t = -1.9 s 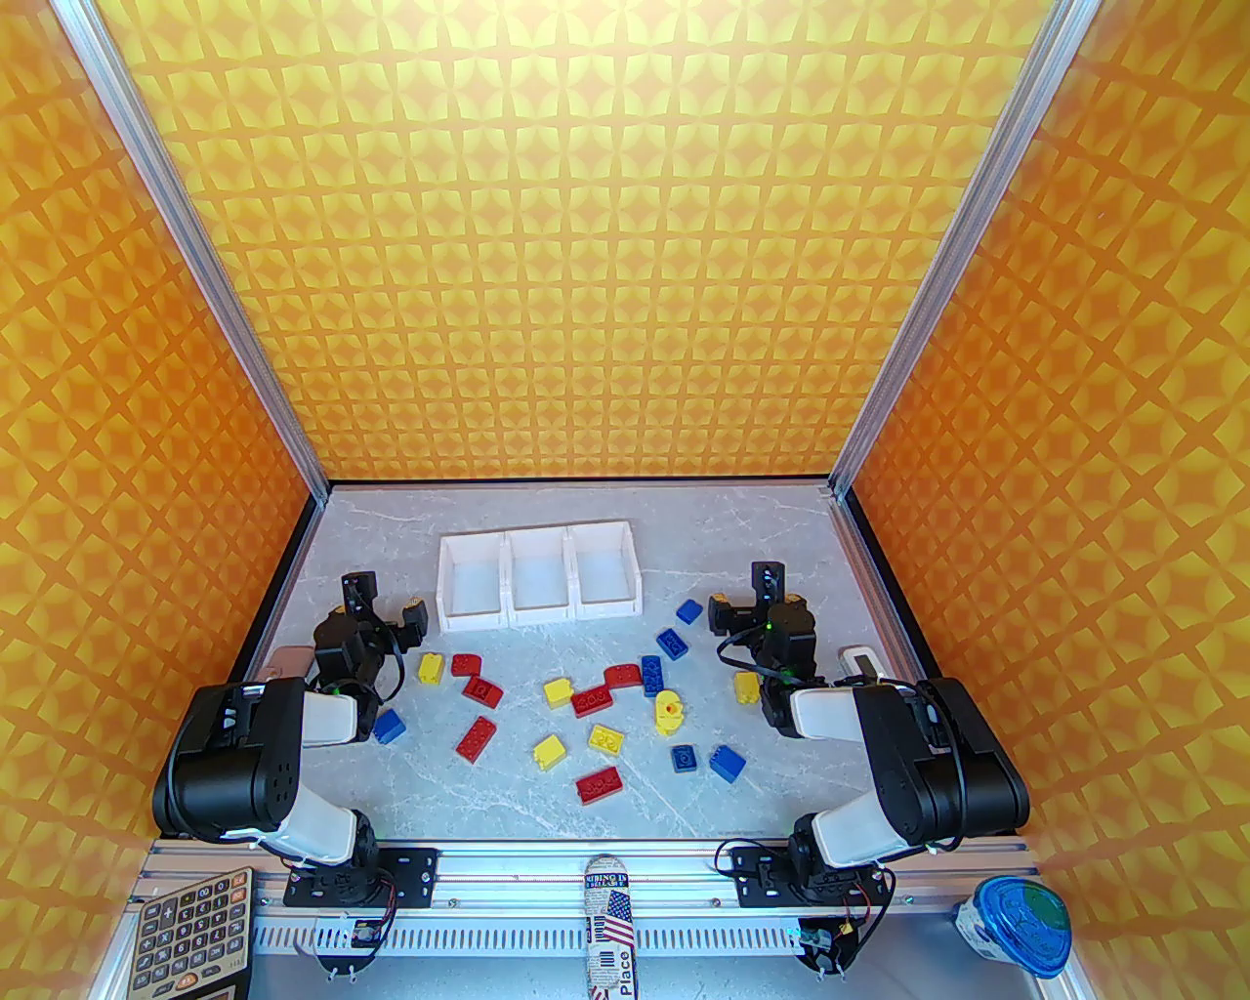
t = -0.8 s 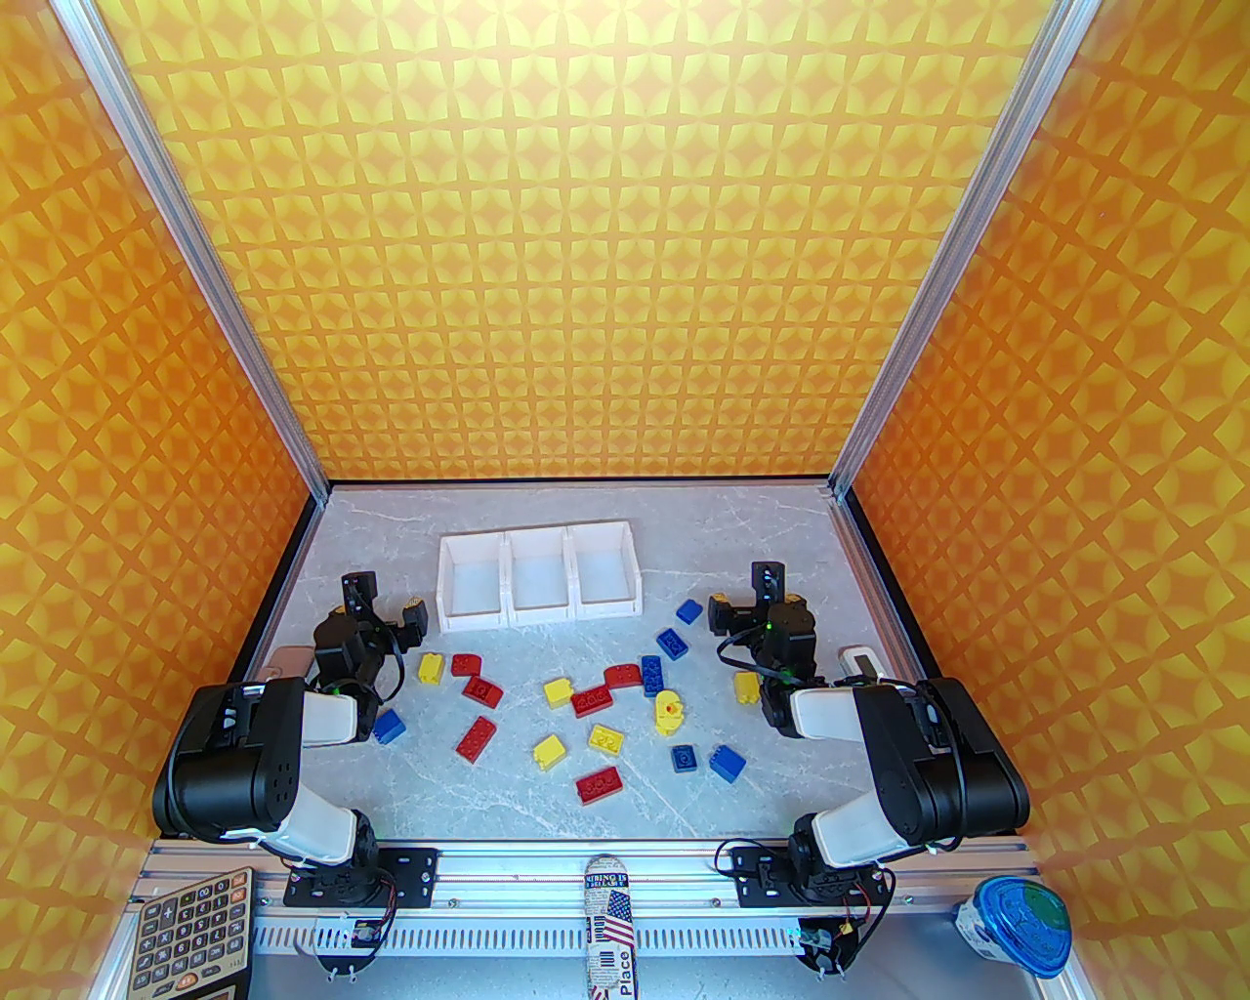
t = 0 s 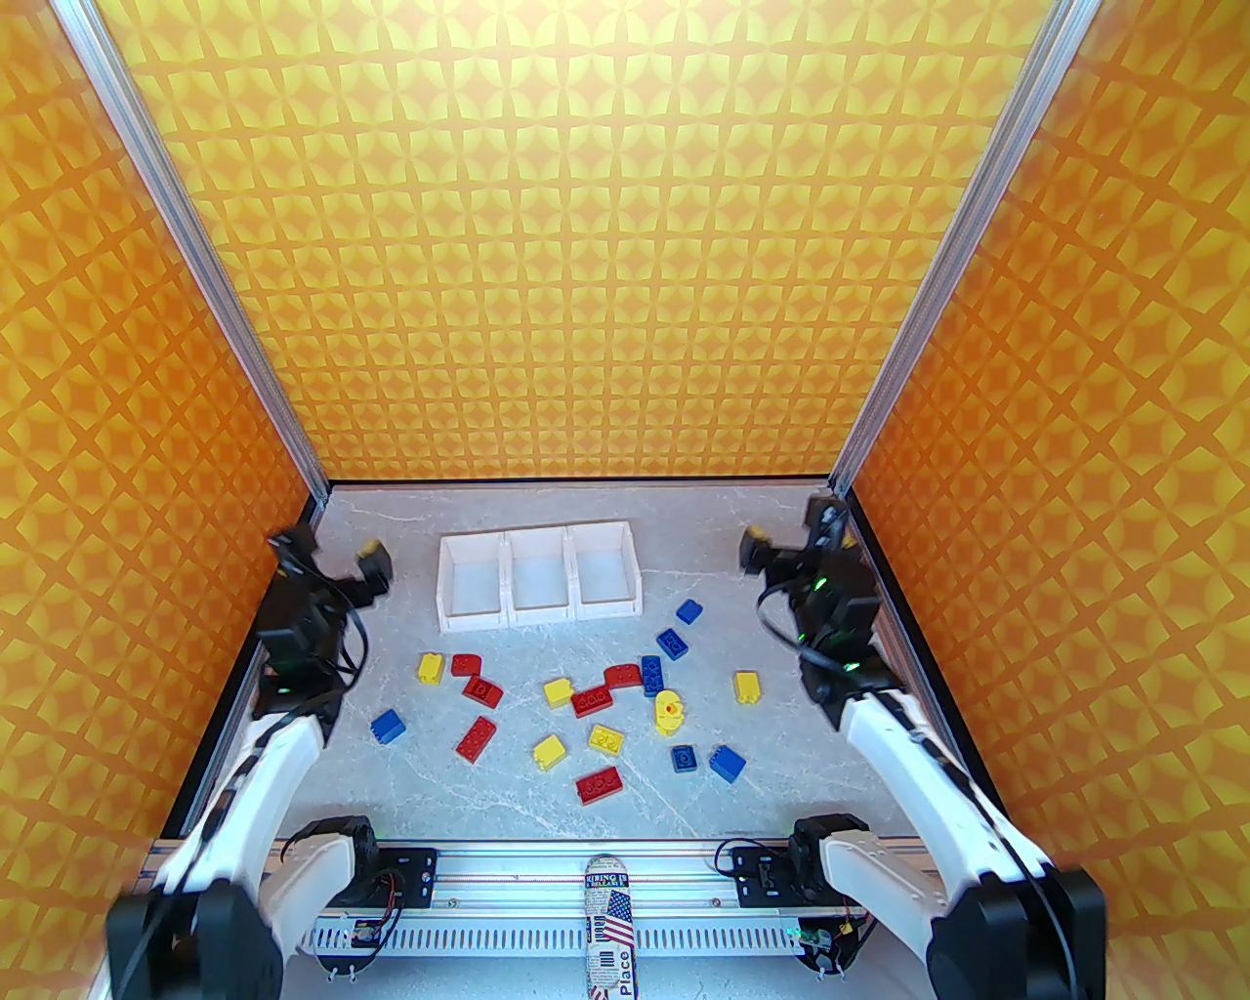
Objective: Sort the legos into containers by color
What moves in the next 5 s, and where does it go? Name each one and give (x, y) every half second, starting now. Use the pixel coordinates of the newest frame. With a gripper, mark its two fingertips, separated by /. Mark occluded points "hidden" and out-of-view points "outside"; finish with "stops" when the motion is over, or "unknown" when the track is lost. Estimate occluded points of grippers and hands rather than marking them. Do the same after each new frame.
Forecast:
yellow square lego brick: (746, 687) (746, 687) (746, 687) (746, 687) (734, 672) (725, 660) hidden (531, 562) stops
left gripper: (277, 535)/(373, 545) (314, 550)/(410, 553) (352, 564)/(447, 560) (355, 566)/(449, 562) (357, 568)/(450, 564) (358, 569)/(452, 565) (363, 574)/(455, 571) (371, 585)/(459, 584) (392, 625)/(472, 626) (413, 686)/(485, 688) (428, 723)/(495, 725)
right gripper: (752, 531)/(846, 541) (738, 595)/(817, 605) (725, 658)/(789, 670) (726, 674)/(774, 683) (718, 663)/(755, 670) (677, 609)/(707, 614) (606, 546)/(637, 548) (558, 548)/(596, 547) (565, 583)/(617, 582) (614, 646)/(679, 647) (644, 681)/(712, 683)

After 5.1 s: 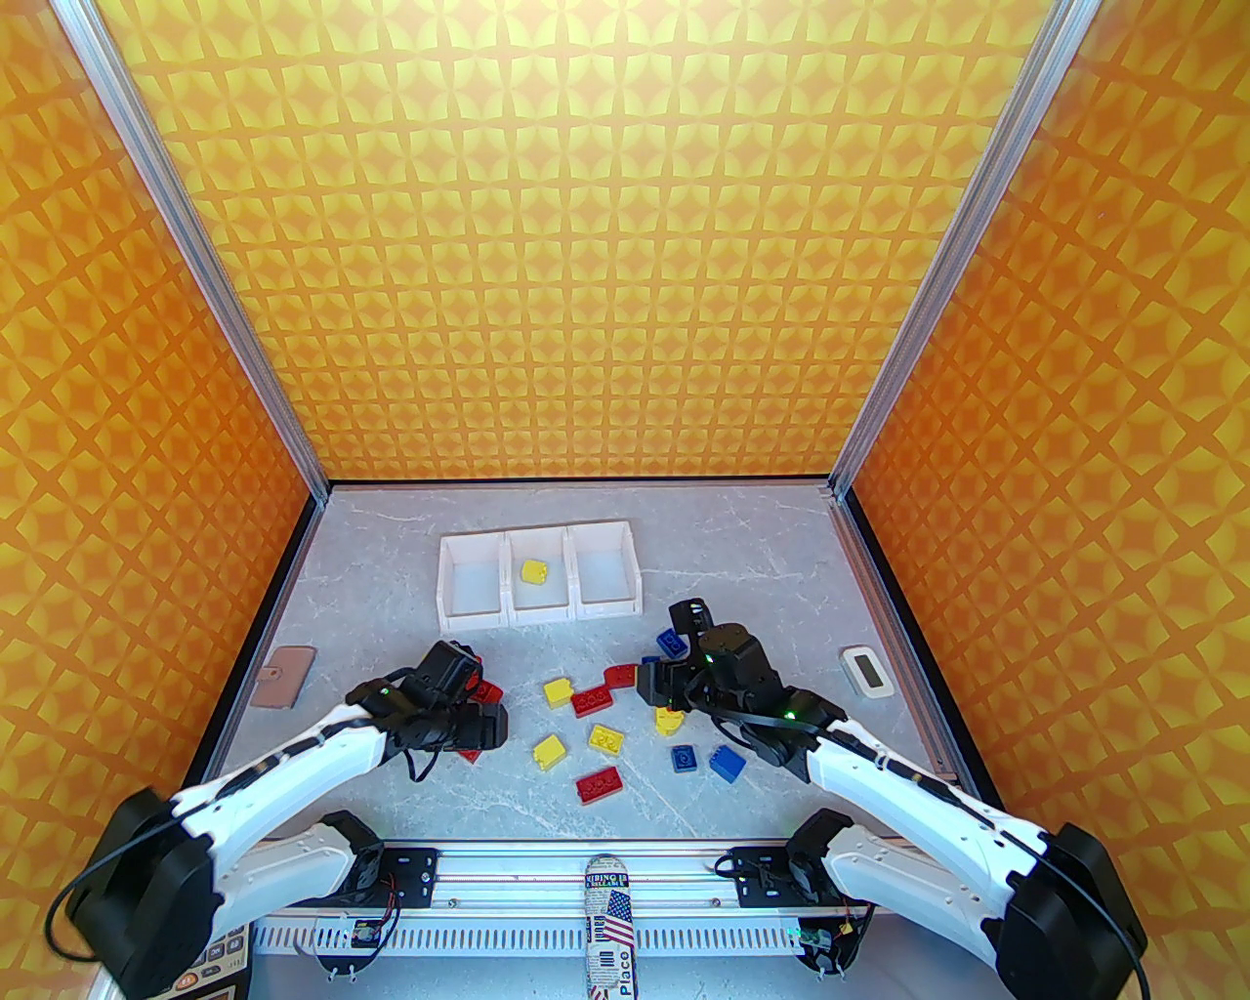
red rectangular lego brick: (475, 738) (475, 738) (478, 742) hidden hidden hidden hidden hidden (467, 574) stops
left gripper: (432, 725)/(498, 727) (441, 730)/(496, 734) (461, 738)/(496, 742) (469, 694)/(503, 698) (460, 604)/(490, 607) (449, 572)/(500, 570) (452, 605)/(520, 605) (458, 629)/(532, 631) (459, 633)/(535, 637) (451, 636)/(527, 638) (445, 639)/(522, 641)
right gripper: (646, 680)/(715, 682) (654, 687)/(723, 689) (656, 689)/(725, 691) (656, 689)/(725, 691) (667, 689)/(737, 691) (676, 693)/(748, 695) (680, 654)/(745, 658) (673, 617)/(725, 627) (660, 603)/(703, 621) stops

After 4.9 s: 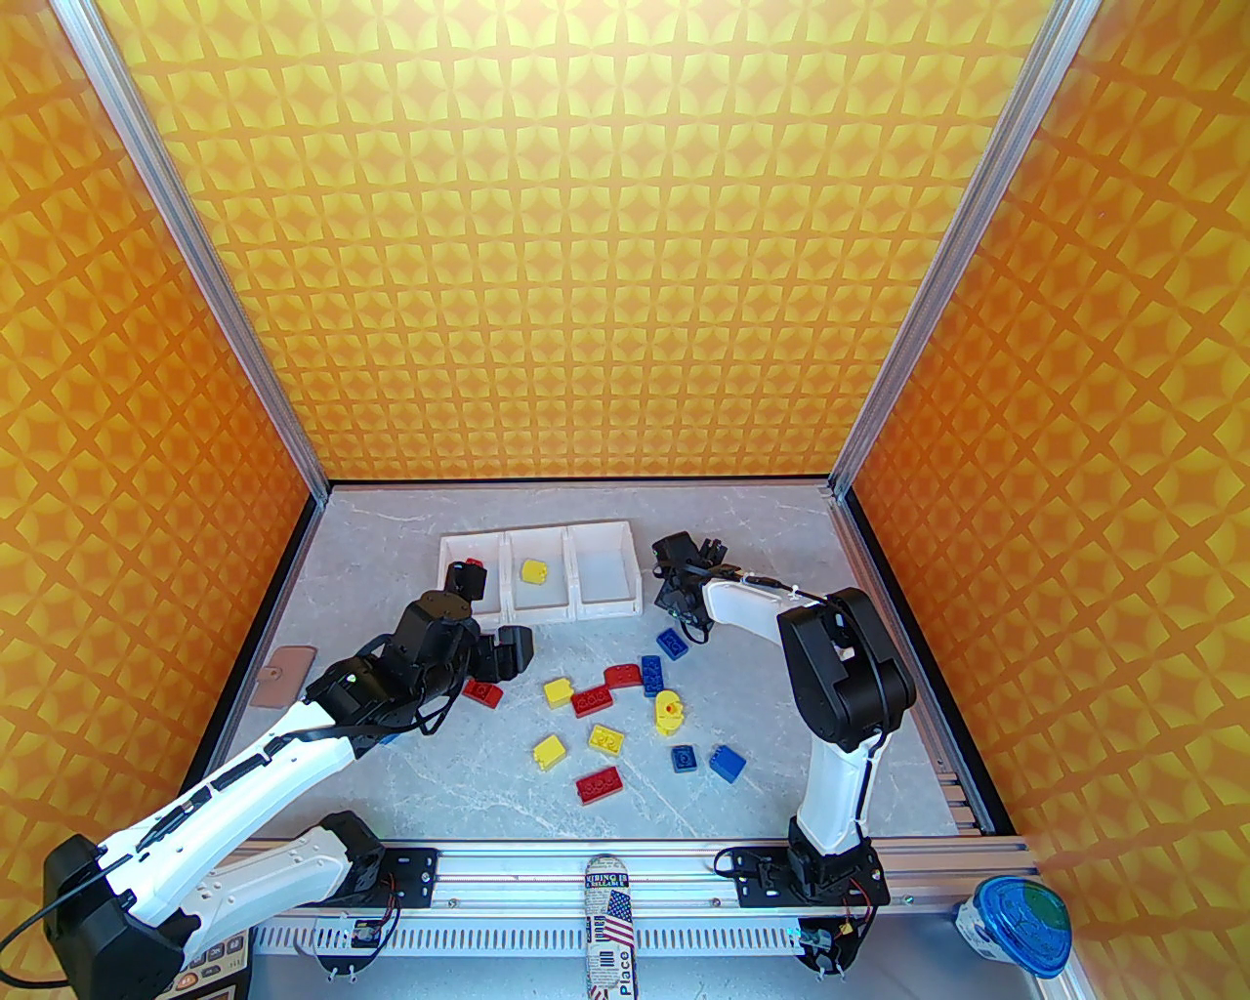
left gripper: (445, 639)/(522, 641) (445, 640)/(522, 642) (441, 643)/(518, 644) (443, 654)/(518, 658) (430, 662)/(500, 664) (434, 673)/(499, 675) (439, 683)/(497, 685) (445, 691)/(499, 690) (454, 694)/(505, 688) (463, 697)/(508, 686) (469, 695)/(500, 691)
right gripper: (662, 602)/(697, 621) (665, 604)/(692, 620) (662, 603)/(685, 617) (649, 578)/(672, 590) (602, 547)/(625, 555) (611, 576)/(650, 582) (621, 605)/(675, 609) (629, 627)/(692, 629) (636, 637)/(698, 639) (642, 644)/(704, 646) (644, 644)/(707, 646)

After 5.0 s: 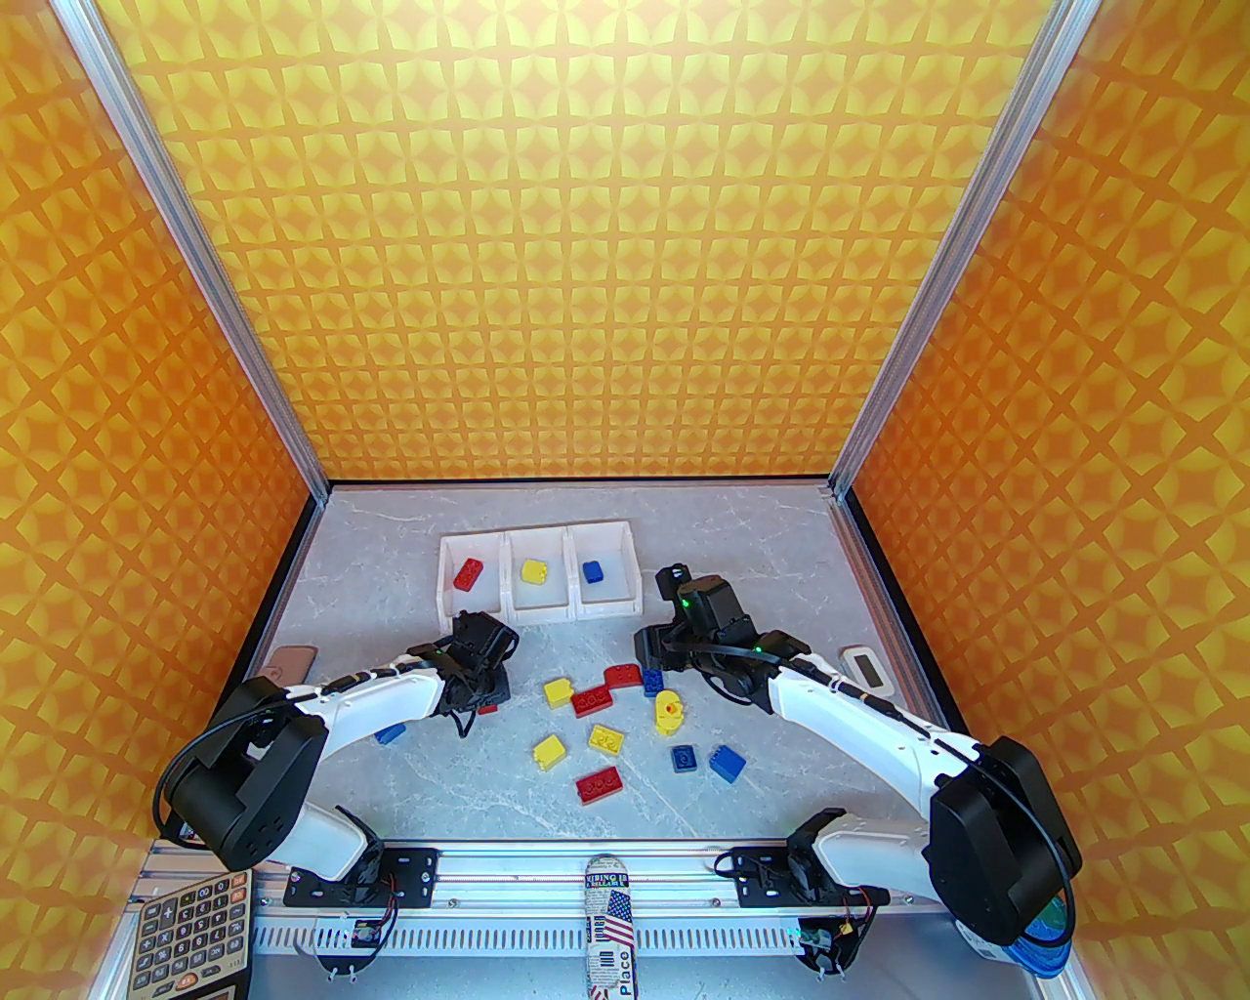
red rectangular lego brick: (484, 695) (476, 656) (473, 584) (482, 594) (482, 594) (482, 594) (482, 594) (482, 594) (482, 594) (482, 594) hidden
left gripper: (469, 695)/(500, 691) (463, 652)/(494, 650) (457, 582)/(486, 580) (435, 570)/(490, 566) (385, 660)/(449, 650) (375, 708)/(431, 687) (370, 738)/(419, 713) (374, 737)/(414, 716) (378, 733)/(413, 714) (400, 694)/(431, 679) (498, 582)/(525, 572)

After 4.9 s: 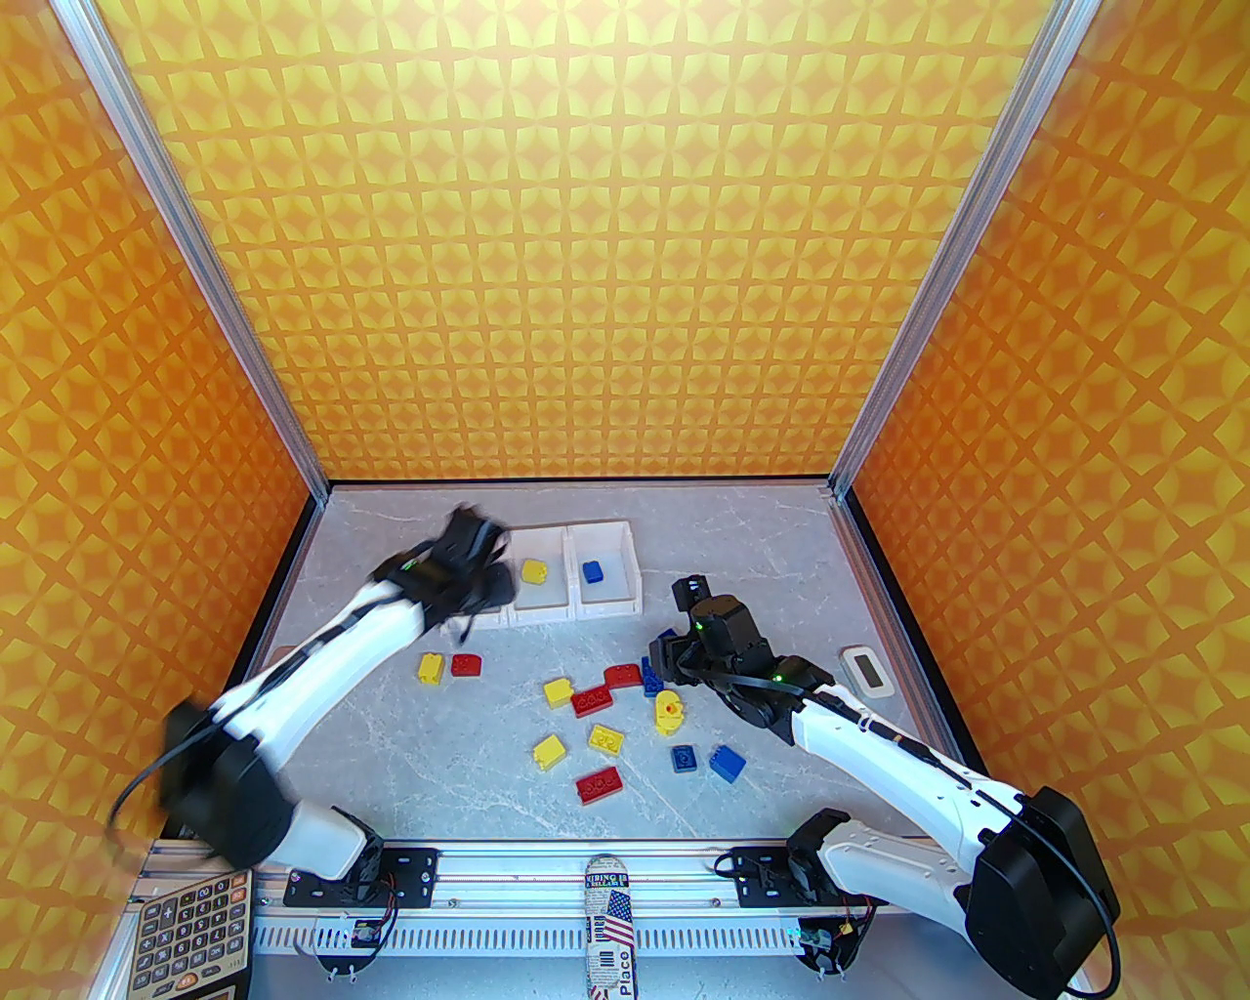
long blue lego brick: (652, 676) (652, 676) (652, 676) (652, 676) (652, 676) hidden hidden hidden hidden hidden (598, 592)
left gripper: (478, 594)/(506, 584) (576, 533)/(602, 525) (527, 568)/(571, 564) (477, 603)/(540, 602) (437, 631)/(515, 633) (435, 631)/(514, 633) (435, 631)/(514, 633) (435, 633)/(514, 635) (433, 638)/(510, 640) (434, 643)/(509, 645) (446, 655)/(518, 657)
right gripper: (658, 656)/(725, 658) (666, 656)/(732, 658) (662, 662)/(725, 664) (658, 667)/(717, 669) (652, 674)/(707, 675) (644, 678)/(687, 678) (639, 678)/(666, 678) (641, 670)/(668, 670) (619, 605)/(645, 605) (607, 572)/(640, 571) (614, 590)/(665, 589)

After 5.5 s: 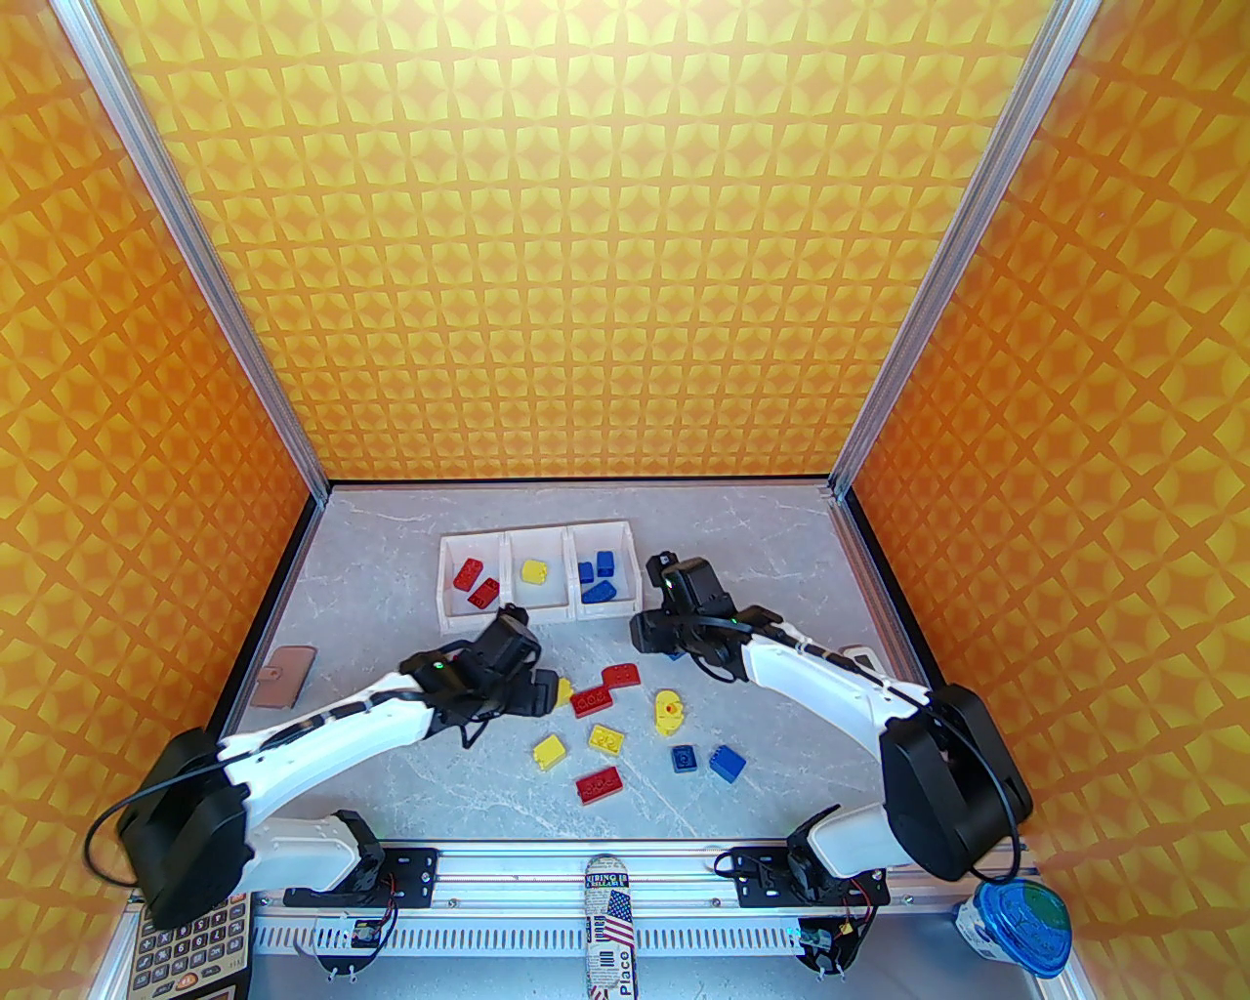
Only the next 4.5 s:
yellow square lego brick: (559, 691) hidden (559, 691) (563, 689) (568, 685) hidden hidden hidden (545, 586) (546, 587)
left gripper: (488, 687)/(549, 691) (525, 687)/(576, 691) (531, 685)/(579, 689) (542, 678)/(588, 682) (553, 673)/(597, 677) (553, 684)/(592, 689) (553, 683)/(582, 687) (535, 609)/(563, 613) (524, 570)/(558, 573) (505, 577)/(549, 582)
right gripper: (639, 631)/(697, 633) (649, 643)/(709, 644) (650, 643)/(710, 644) (650, 643)/(711, 644) (650, 643)/(711, 644) (650, 643)/(711, 644) (650, 644)/(711, 645) (654, 650)/(715, 652) (657, 653)/(719, 655) (661, 659)/(722, 661)

